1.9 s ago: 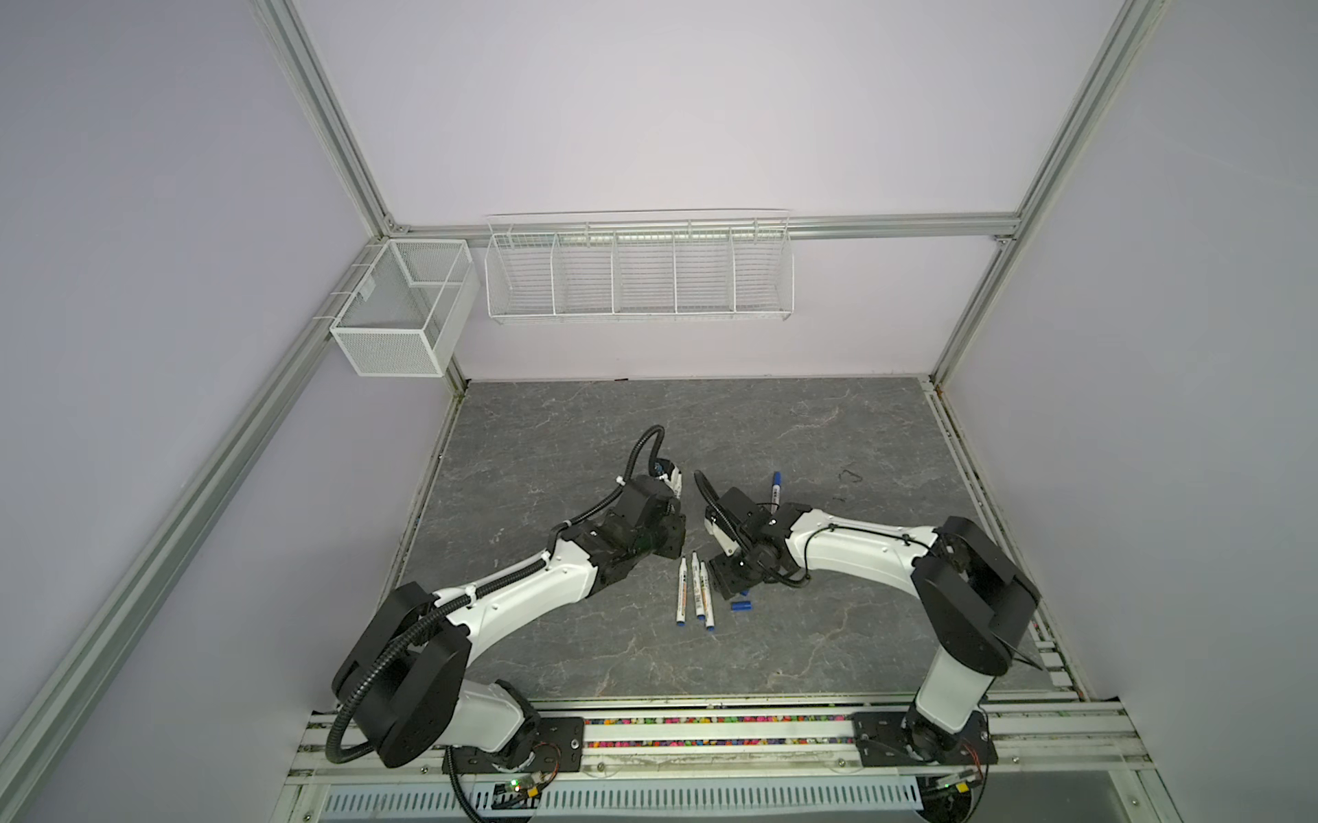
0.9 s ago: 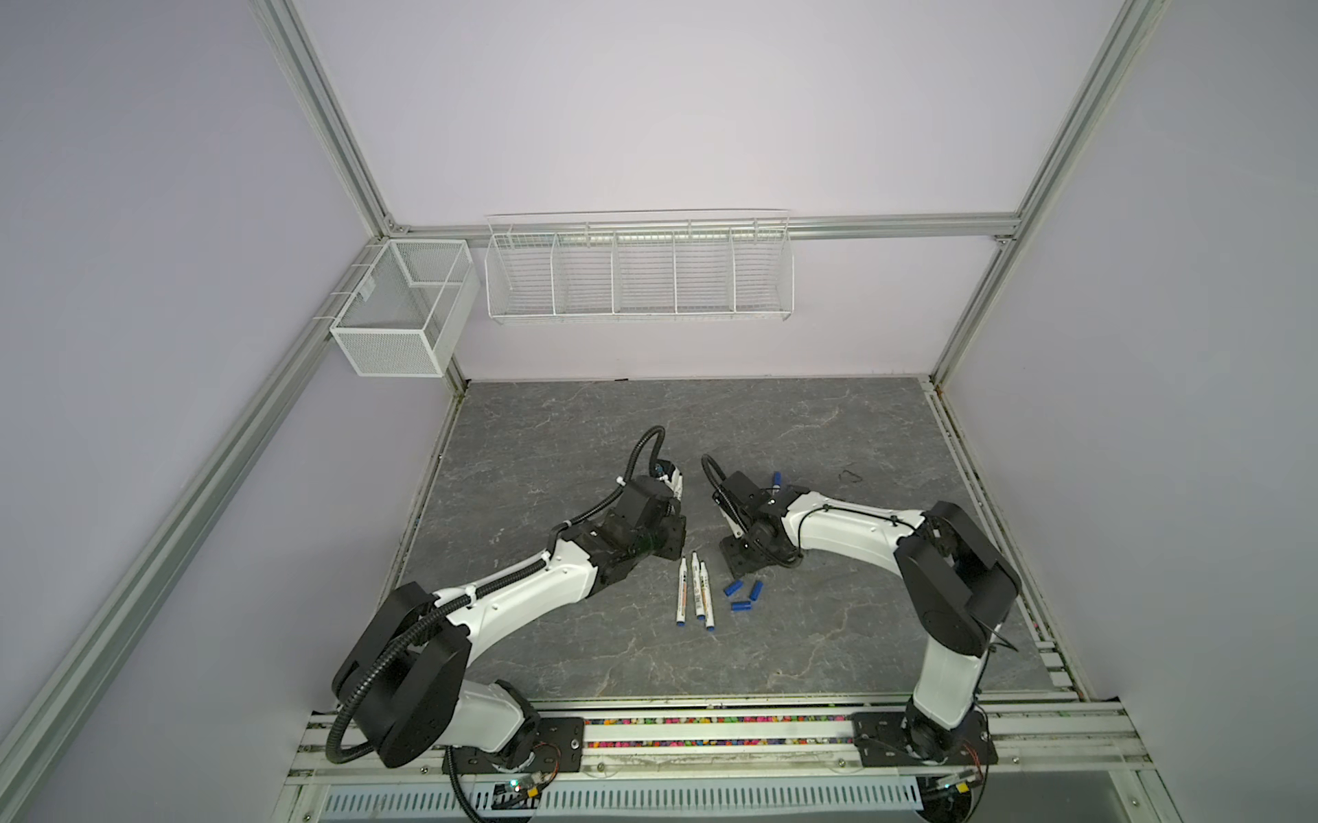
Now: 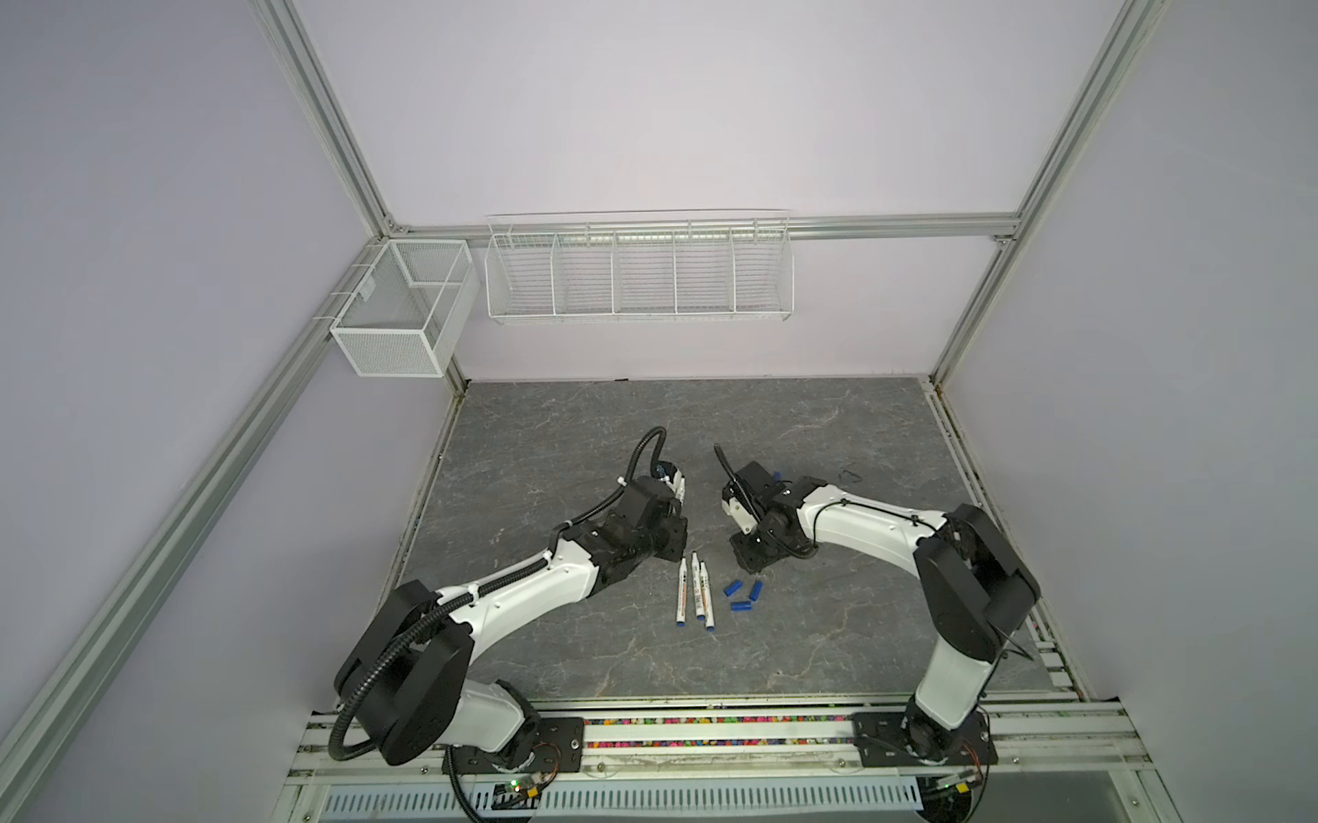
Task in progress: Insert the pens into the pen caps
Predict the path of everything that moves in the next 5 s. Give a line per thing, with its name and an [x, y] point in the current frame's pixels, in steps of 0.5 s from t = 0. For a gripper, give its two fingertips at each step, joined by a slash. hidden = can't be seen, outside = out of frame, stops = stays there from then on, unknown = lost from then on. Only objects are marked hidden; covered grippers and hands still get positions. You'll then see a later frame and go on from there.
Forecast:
white marker with black tip: [680, 500] [680, 500] [699, 513] [714, 523] [719, 527] [722, 528] [729, 534] [731, 541] [726, 552] [718, 542] [729, 530]
black pen cap: [756, 568] [756, 568] [746, 508] [737, 489] [733, 488] [732, 495] [740, 505] [743, 515] [736, 527] [726, 514] [735, 499]
left gripper: [673, 521]/[684, 523] [673, 521]/[684, 523] [691, 529]/[703, 534] [704, 538]/[716, 544] [709, 541]/[721, 547] [712, 542]/[724, 548] [719, 548]/[729, 555] [718, 555]/[731, 564] [716, 567]/[726, 575] [712, 557]/[725, 565] [723, 540]/[738, 546]
right gripper: [743, 562]/[754, 572] [743, 564]/[754, 572] [742, 500]/[747, 512] [735, 481]/[739, 493] [731, 480]/[735, 493] [730, 487]/[734, 499] [738, 497]/[740, 509] [743, 508]/[741, 519] [737, 521]/[735, 531] stops

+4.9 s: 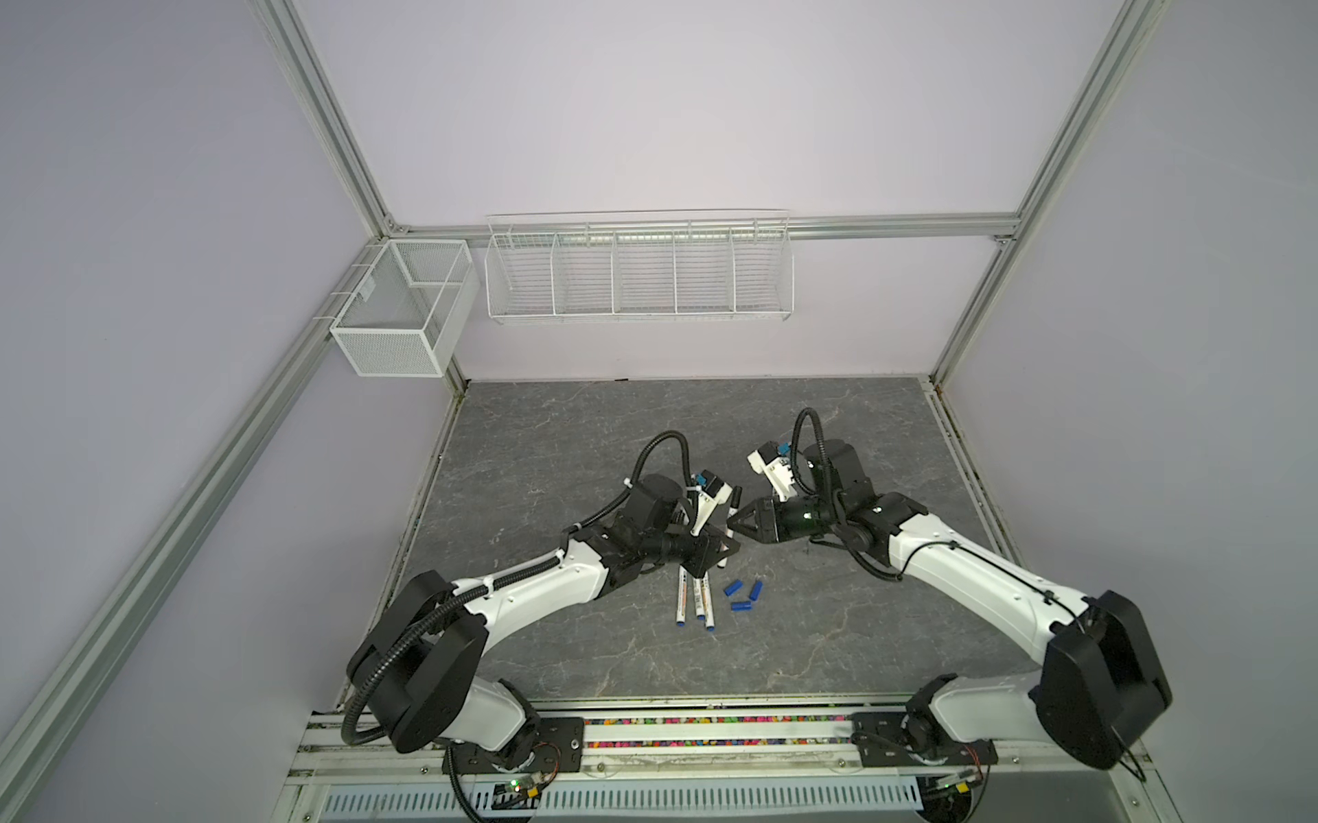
white marker with black tip: [729, 531] [732, 527] [738, 524] [763, 525] [792, 526] [779, 507] [778, 506] [778, 506] hidden hidden hidden
black pen cap: [735, 500] [736, 494] [745, 487] [774, 491] [799, 501] [784, 481] [783, 479] [783, 479] hidden hidden hidden
white marker with blue tip: [682, 591] [682, 591] [682, 591] [682, 591] [682, 591] [682, 591] [678, 591] [664, 585] [690, 545] [704, 529] [704, 527]
left gripper: [723, 541]/[737, 547] [725, 535]/[740, 540] [728, 532]/[741, 538] [715, 547]/[727, 554] [679, 580]/[693, 585] [676, 588]/[690, 592] [672, 588]/[686, 593] [662, 575]/[674, 581] [685, 542]/[697, 546] [698, 529]/[711, 533] [700, 529]/[712, 533]
right gripper: [731, 516]/[729, 527] [731, 511]/[732, 522] [737, 505]/[739, 516] [766, 502]/[767, 514] [795, 501]/[798, 511] [783, 488]/[787, 499] [790, 486]/[794, 496] [797, 487]/[801, 498] [737, 507]/[739, 517] [711, 504]/[713, 514] [711, 502]/[713, 513]

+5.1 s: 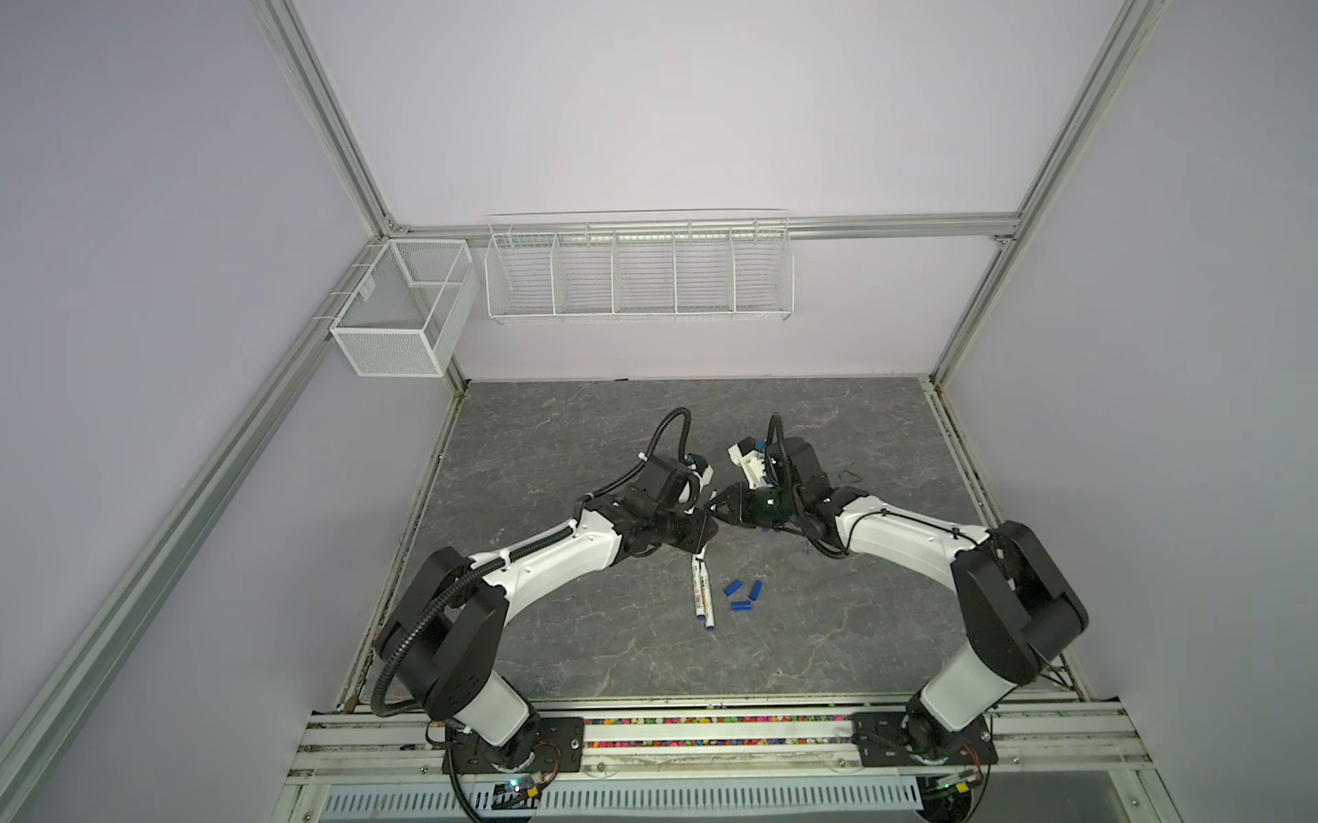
white marker with blue tip: [704, 527] [706, 514] [702, 512] [695, 508] [694, 508] [694, 508] [702, 513] [729, 532] [735, 539] stops
blue pen cap: [756, 591] [756, 591] [756, 591] [756, 591] hidden hidden hidden [760, 523] [754, 493] [753, 502] [752, 511]
left gripper: [700, 529]/[713, 533] [700, 529]/[713, 533] [694, 529]/[707, 533] [688, 525]/[699, 529] [688, 525]/[698, 529] [688, 525]/[698, 529] [694, 529]/[705, 534] [716, 545]/[729, 552] [721, 552]/[733, 558] stops
right gripper: [711, 502]/[713, 512] [715, 498]/[717, 508] [716, 513]/[719, 522] [742, 566]/[748, 578] [749, 581]/[755, 596] [748, 584]/[756, 595] [750, 571]/[758, 581] [758, 513]/[762, 525] [754, 483]/[756, 495] [754, 492]/[755, 503] [754, 500]/[754, 511]

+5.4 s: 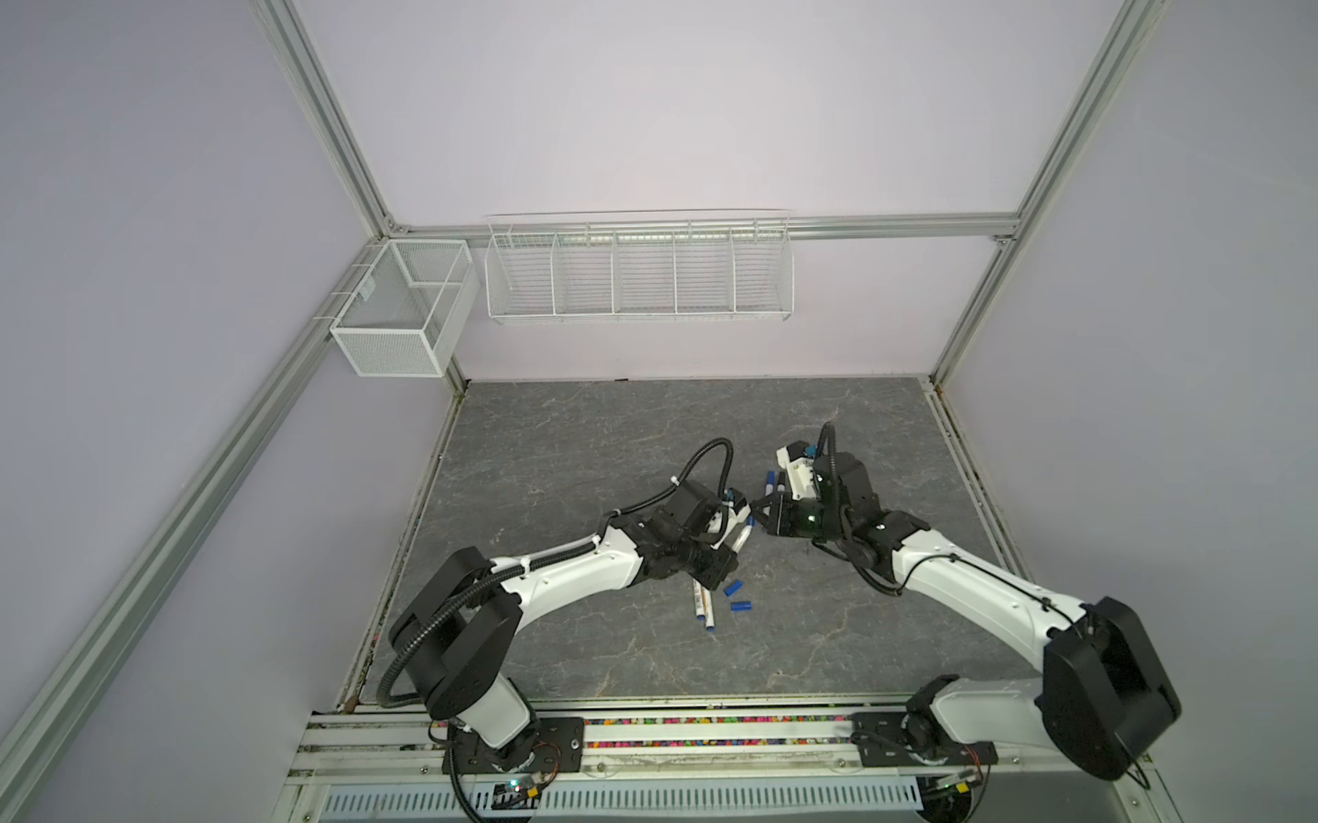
white marker with blue tip: [737, 543] [737, 549] [736, 558] [733, 564] [727, 568] [719, 568] [713, 578] [727, 561] [739, 548] [744, 541] [745, 534]
blue pen cap: [752, 518] [752, 526] [750, 536] [748, 545] [745, 549] [743, 551] [735, 562] [744, 539] [753, 521] [758, 510] [758, 498]
left gripper: [723, 556]/[735, 562] [724, 560]/[737, 568] [722, 567]/[734, 575] [718, 571]/[729, 579] [713, 574]/[723, 582] [702, 574]/[713, 582] [696, 584]/[706, 593] [715, 568]/[727, 575] [731, 553]/[744, 560] [737, 545]/[752, 551] [737, 540]/[752, 546]
right gripper: [754, 508]/[754, 518] [757, 514]/[755, 524] [757, 524]/[756, 534] [755, 532]/[755, 543] [752, 539]/[754, 547] [748, 541]/[750, 549] [739, 551]/[743, 560] [743, 532]/[745, 543] [748, 518]/[749, 530] stops

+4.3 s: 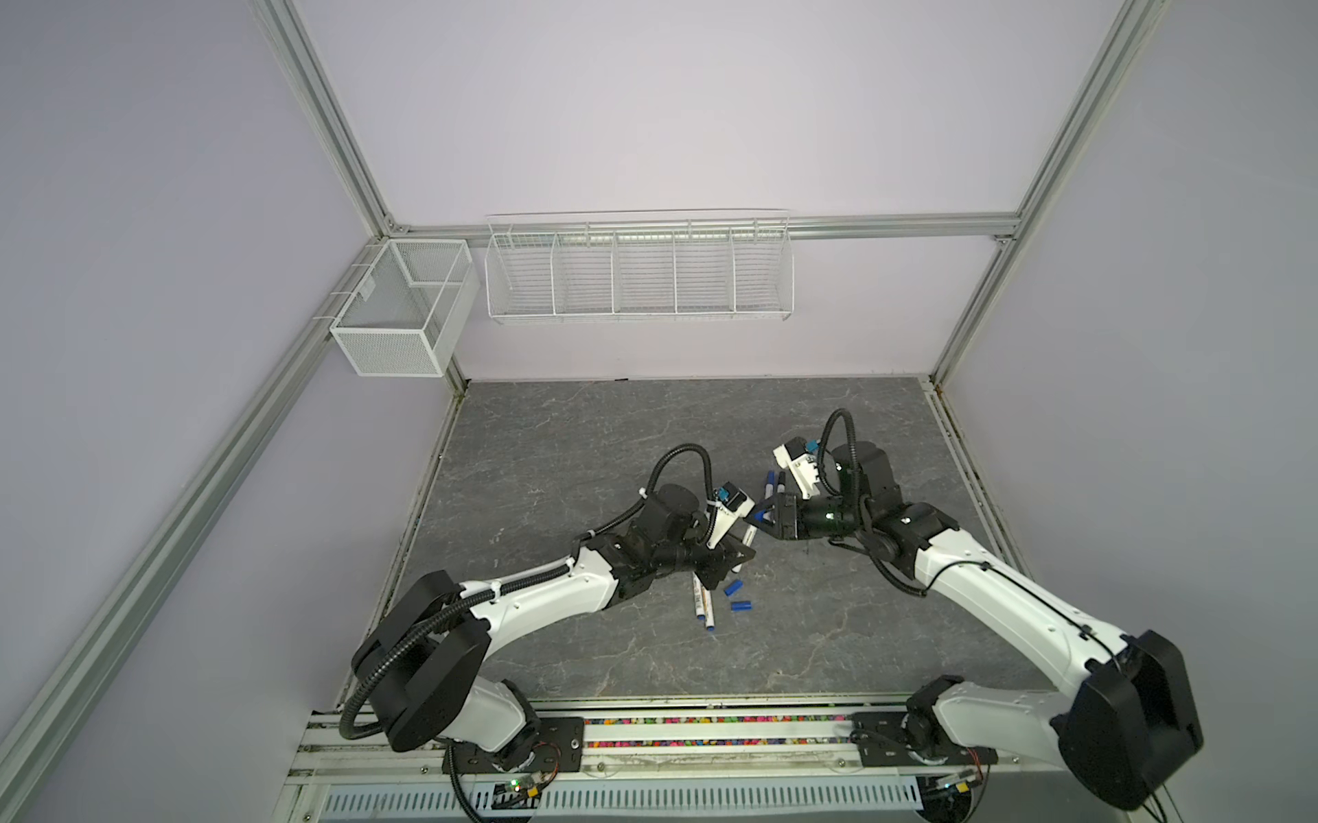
white marker with blue tip: [743, 543] [745, 537] [745, 533] [745, 533] [746, 530] [770, 524] [797, 516] [787, 510] [787, 509] [787, 508] hidden
blue pen cap: [758, 514] [758, 503] [758, 496] [757, 497] [757, 496] [760, 494] hidden [793, 487] [792, 485] [791, 482] hidden
left gripper: [737, 547]/[752, 553] [737, 542]/[752, 548] [737, 539]/[752, 545] [737, 539]/[752, 545] [736, 538]/[752, 546] [725, 543]/[743, 552] [703, 562]/[720, 570] [689, 579]/[705, 585] [683, 580]/[697, 586] [676, 582]/[689, 588] [685, 565]/[697, 571]
right gripper: [752, 514]/[754, 525] [754, 516]/[755, 526] [758, 516]/[759, 526] [755, 519]/[757, 530] [745, 523]/[746, 534] [768, 512]/[772, 522] [799, 498]/[803, 508] [790, 493]/[794, 503] [794, 495]/[798, 505] [798, 497]/[802, 507] [771, 504]/[774, 514]

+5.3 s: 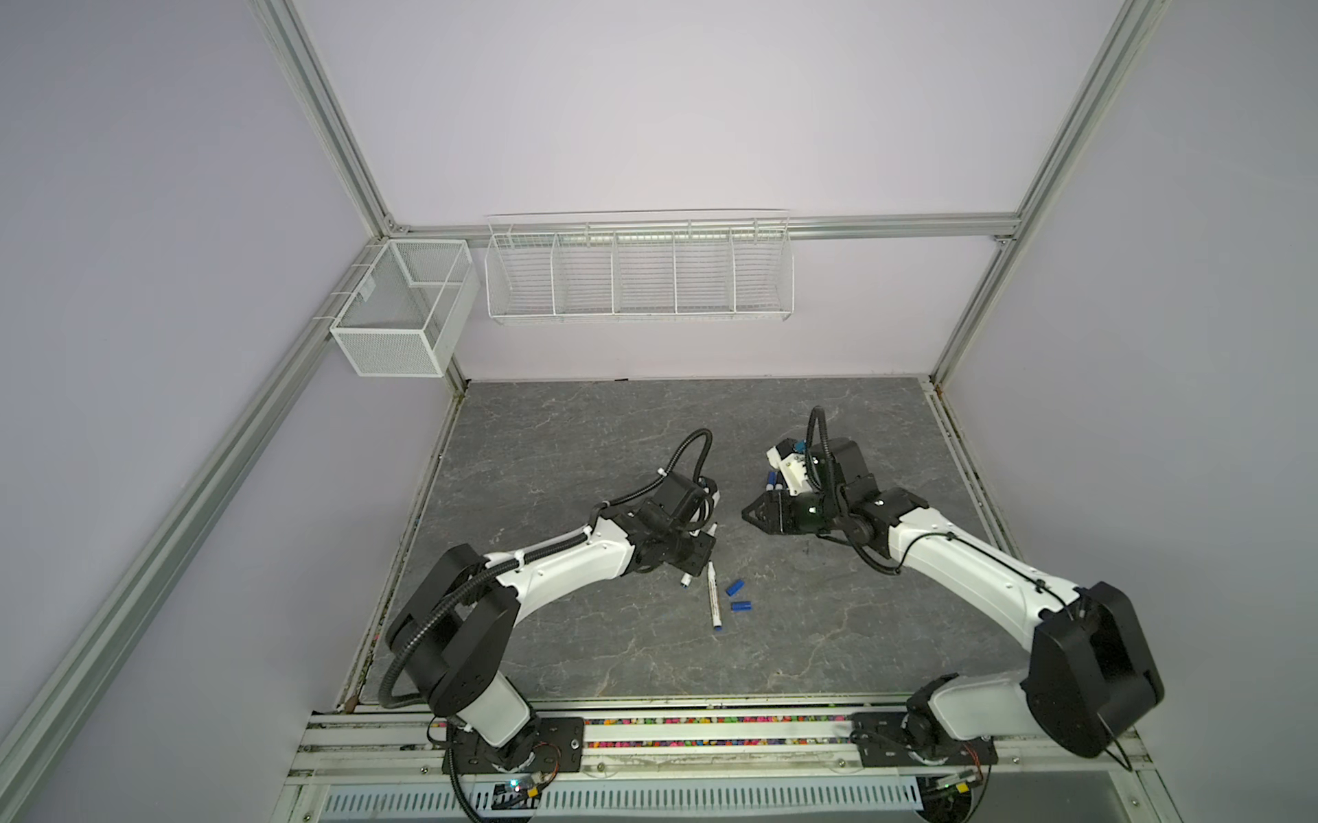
white marker with blue tip: [700, 553] [708, 543] [715, 534] [718, 528] [715, 517] [694, 496] [694, 496] [694, 499] [694, 503] [696, 508] [708, 515]
blue pen cap: [741, 605] [741, 605] [741, 605] [741, 605] [741, 605] [741, 605] hidden hidden hidden hidden [764, 564]
left gripper: [696, 547]/[708, 553] [704, 539]/[716, 545] [711, 533]/[723, 539] [712, 533]/[724, 539] [707, 530]/[720, 535] [686, 516]/[698, 521] [686, 517]/[696, 521] [686, 519]/[696, 523] [686, 522]/[696, 526] [688, 526]/[698, 530] [696, 530]/[708, 536]
right gripper: [743, 510]/[745, 521] [732, 511]/[734, 522] [723, 511]/[725, 521] [725, 505]/[727, 515] [727, 511]/[729, 521] [728, 565]/[733, 576] [732, 603]/[742, 615] [733, 603]/[743, 613] [734, 603]/[743, 613] [738, 596]/[747, 606] [755, 561]/[763, 573]

